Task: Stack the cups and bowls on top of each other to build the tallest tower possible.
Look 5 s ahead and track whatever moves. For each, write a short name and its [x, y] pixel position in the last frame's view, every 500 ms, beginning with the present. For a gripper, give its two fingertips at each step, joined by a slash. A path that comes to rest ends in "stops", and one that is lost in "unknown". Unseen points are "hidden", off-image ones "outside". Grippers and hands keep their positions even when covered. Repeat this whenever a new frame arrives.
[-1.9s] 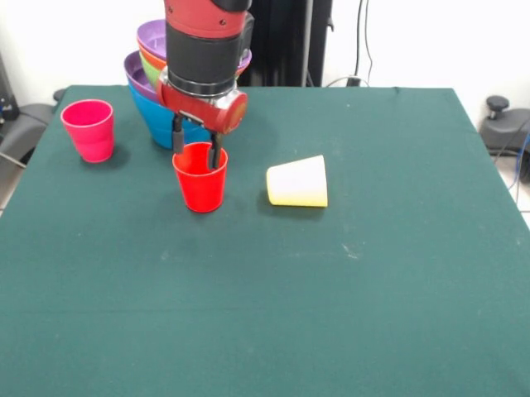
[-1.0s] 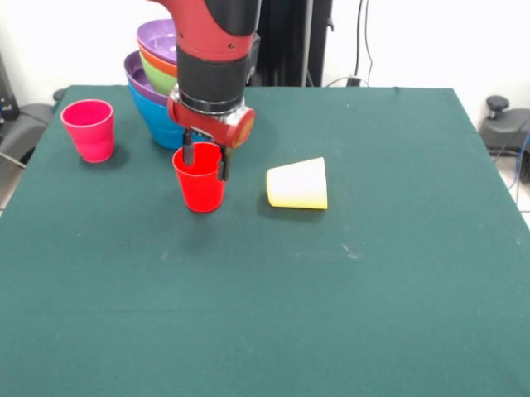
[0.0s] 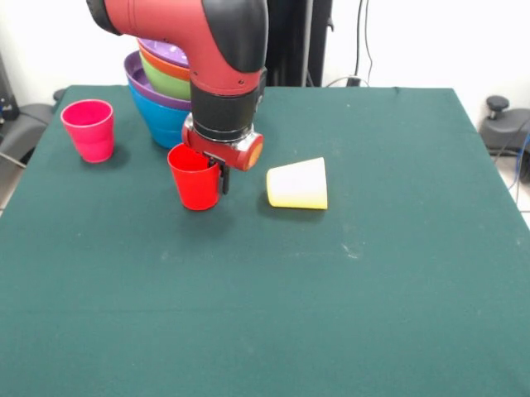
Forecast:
red plastic cup: [195, 175] [198, 162] [201, 81] [205, 2] hidden [214, 0] [211, 1] [205, 3] [208, 17] [214, 27] [207, 26]
stack of colorful bowls: [186, 84] [186, 84] [186, 84] [186, 84] [186, 84] [186, 84] [186, 84] [186, 84] [189, 82] [198, 77] [202, 71]
gripper: [225, 195]/[211, 188] [217, 187]/[217, 187] [223, 102]/[223, 102] [224, 11]/[224, 11] outside outside outside [222, 11]/[222, 11] [226, 32]/[226, 32] [236, 43]/[236, 43] [226, 41]/[226, 41]

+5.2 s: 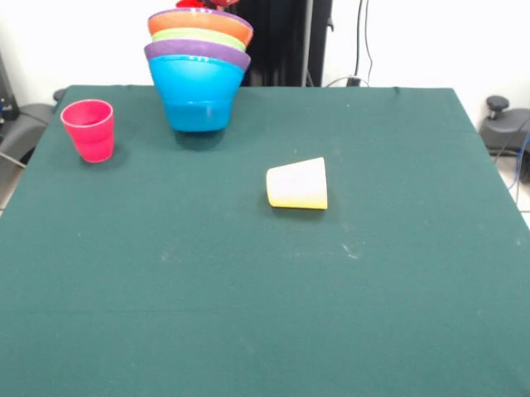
red plastic cup: [199, 25] [185, 21] [176, 24] [171, 28] [175, 32] [186, 37] [191, 42] [187, 44] [185, 46] [196, 44] [227, 37]
stack of colorful bowls: [199, 69] [195, 67] [194, 80] [193, 88] stops
gripper: [218, 39]/[218, 39] [207, 33]/[207, 33] [204, 33]/[204, 33] [189, 44]/[189, 44] [192, 47]/[192, 47] [202, 49]/[202, 49] [226, 61]/[204, 56] [225, 71]/[201, 66] [225, 75]/[202, 70] [218, 38]/[194, 31] outside

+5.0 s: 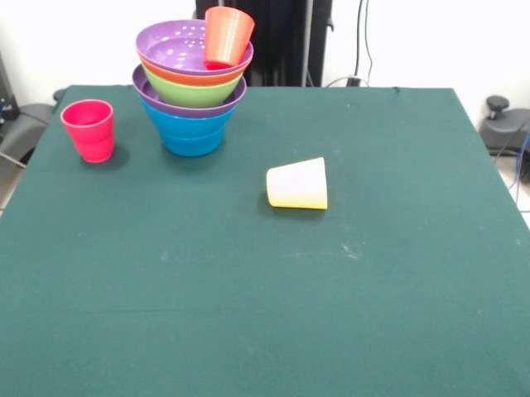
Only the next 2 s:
gripper: outside outside outside [250, 1]/outside [247, 20]/[222, 13]

